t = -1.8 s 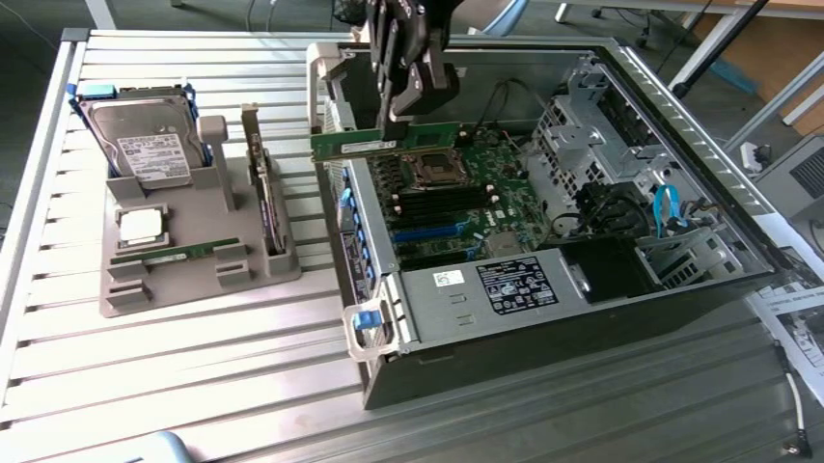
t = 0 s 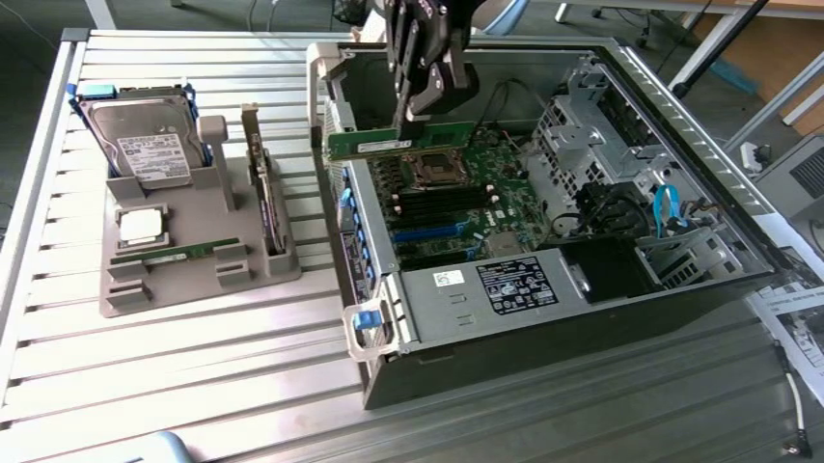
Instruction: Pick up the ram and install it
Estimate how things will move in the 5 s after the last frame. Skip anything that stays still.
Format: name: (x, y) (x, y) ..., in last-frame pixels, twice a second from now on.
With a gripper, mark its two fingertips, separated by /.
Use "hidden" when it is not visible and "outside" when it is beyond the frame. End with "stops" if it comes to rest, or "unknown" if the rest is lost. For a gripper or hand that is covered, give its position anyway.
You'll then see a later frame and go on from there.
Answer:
green RAM stick: (400, 141) (406, 141) (411, 141) (415, 141) (419, 141) (424, 141) (429, 140) (434, 140) (439, 140) (443, 140) (448, 140)
gripper: (343, 174)/(343, 175) (347, 174)/(347, 176) (351, 174)/(351, 176) (356, 175)/(356, 176) (360, 175)/(360, 176) (365, 175)/(365, 177) (370, 175)/(370, 177) (376, 176)/(376, 177) (381, 176)/(381, 178) (387, 176)/(387, 178) (392, 177)/(393, 178)

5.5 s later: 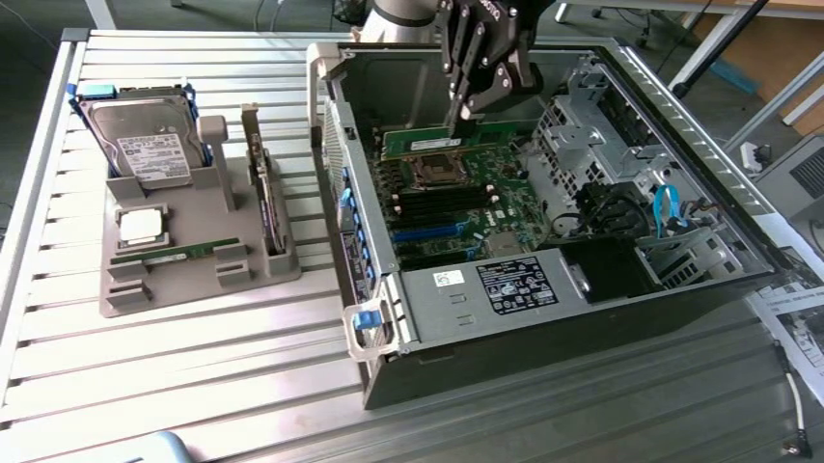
green RAM stick: (453, 140) (458, 140) (463, 140) (467, 139) (472, 139) (476, 139) (483, 139) (489, 138) (496, 138) (503, 137) (510, 137)
gripper: (398, 177)/(398, 179) (403, 177)/(403, 179) (409, 178)/(409, 179) (414, 178)/(414, 180) (419, 178)/(419, 180) (425, 179)/(425, 180) (432, 179)/(432, 181) (439, 180)/(440, 181) (448, 180)/(448, 181) (457, 180)/(458, 182) (466, 181)/(466, 182)

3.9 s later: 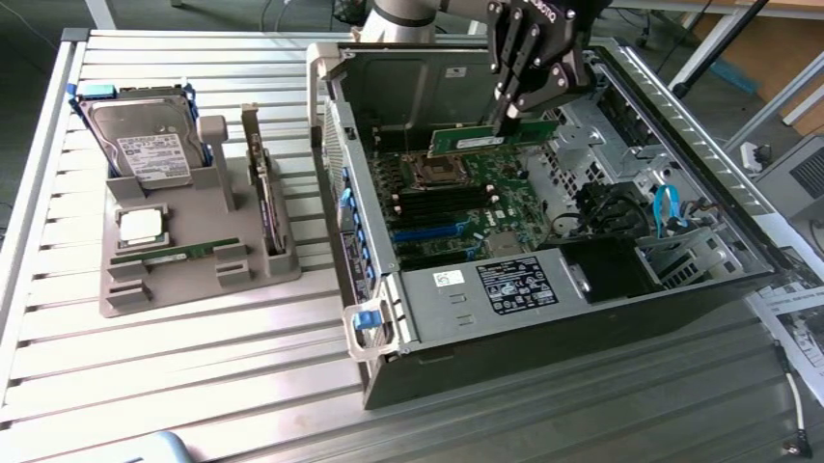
green RAM stick: (494, 138) (502, 137) (509, 137) (516, 137) (524, 136) (532, 136) (538, 136) (544, 136) (550, 135) stops
gripper: (446, 180)/(446, 181) (455, 180)/(456, 182) (464, 181)/(465, 182) (473, 181)/(474, 183) (483, 181)/(484, 183) (491, 182)/(492, 183) (500, 182)/(500, 184) (509, 183)/(510, 184) (517, 183)/(517, 185) stops

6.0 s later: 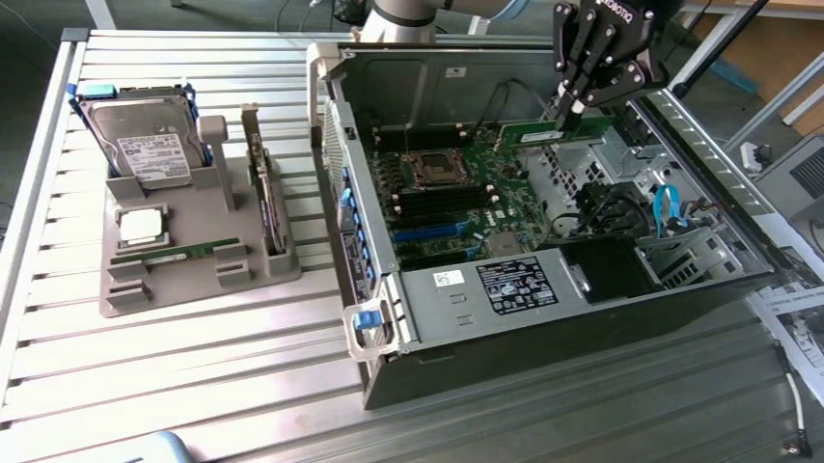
green RAM stick: (555, 134) (552, 128) (548, 123) (546, 119) (544, 116) stops
gripper: (521, 180)/(522, 182) (520, 175)/(520, 176) (518, 171)/(519, 172) (517, 165)/(517, 167) (516, 163)/(517, 165) stops

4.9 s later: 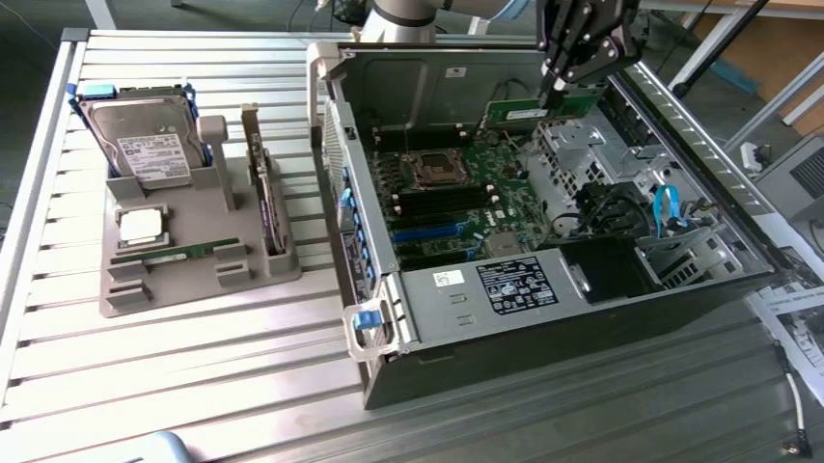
green RAM stick: (539, 112) (538, 115) (536, 117) (534, 118) (534, 121) (533, 123) (532, 125) (530, 126) stops
gripper: (513, 158)/(514, 160) (512, 162)/(513, 163) (512, 164)/(512, 165) (511, 166)/(511, 168) (510, 168)/(511, 170) (510, 170)/(510, 171) (509, 172)/(510, 173) (508, 174)/(509, 175) stops

